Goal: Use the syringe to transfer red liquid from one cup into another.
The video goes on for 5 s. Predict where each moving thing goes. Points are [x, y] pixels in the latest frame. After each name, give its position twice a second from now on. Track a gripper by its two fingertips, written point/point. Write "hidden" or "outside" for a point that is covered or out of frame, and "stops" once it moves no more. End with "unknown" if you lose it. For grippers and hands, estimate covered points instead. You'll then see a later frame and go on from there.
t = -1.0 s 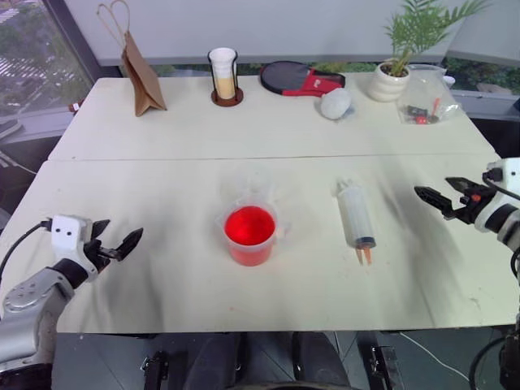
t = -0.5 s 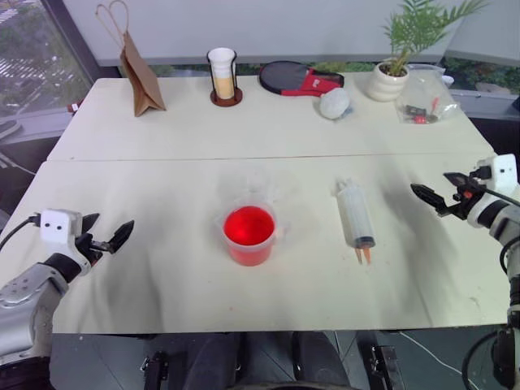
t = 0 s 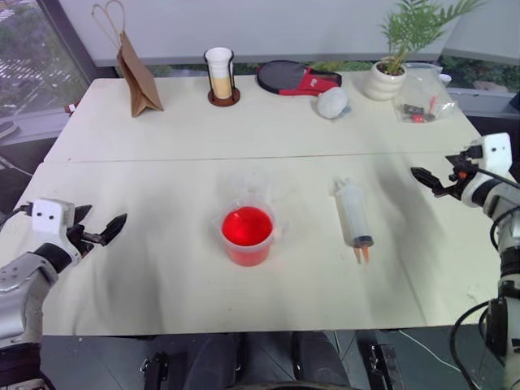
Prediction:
clear plastic syringe: [357, 217] [357, 217] [357, 216] [352, 182] [320, 64] [259, 138] [255, 152] [251, 166] [250, 163] [250, 141] [249, 99]
left gripper: [128, 213]/[93, 205] [140, 236]/[122, 209] [152, 232]/[134, 203] [159, 222]/[139, 194] [154, 192]/[135, 164] [162, 161]/[147, 132] [200, 146]/[192, 125] [238, 130]/[238, 119] [239, 122]/[239, 113] [200, 118]/[196, 105] [167, 110]/[160, 97]
right gripper: [410, 168]/[445, 157] [377, 168]/[388, 158] [353, 195]/[365, 180] [334, 175]/[348, 157] [303, 52]/[326, 33] [243, 148]/[266, 129] [239, 160]/[262, 142] [236, 172]/[258, 155] [233, 171]/[257, 155] [232, 155]/[258, 139] [230, 114]/[261, 99]

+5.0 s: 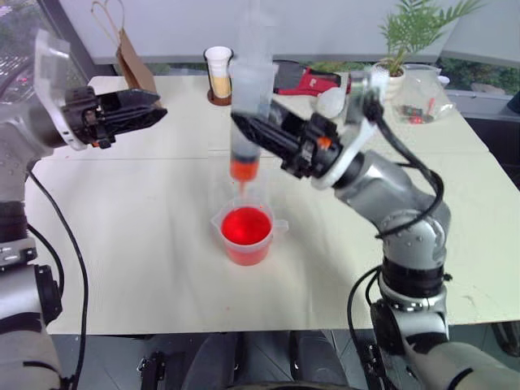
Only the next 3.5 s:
clear plastic syringe: [249, 99] [246, 107] [242, 115] [240, 123] [236, 132] [235, 139] [248, 89] [365, 149]
left gripper: [167, 110]/[160, 97] [195, 91]/[190, 77] [222, 72]/[219, 57] [239, 66]/[238, 55] [229, 76]/[227, 69] [230, 93]/[228, 86] [221, 97]/[213, 87] [241, 166]/[237, 141]
right gripper: [230, 114]/[261, 99] [229, 121]/[256, 107] [227, 128]/[250, 114] [227, 135]/[247, 120] [223, 141]/[242, 125] [221, 141]/[241, 125] [232, 90]/[258, 77] [351, 142]/[369, 136]

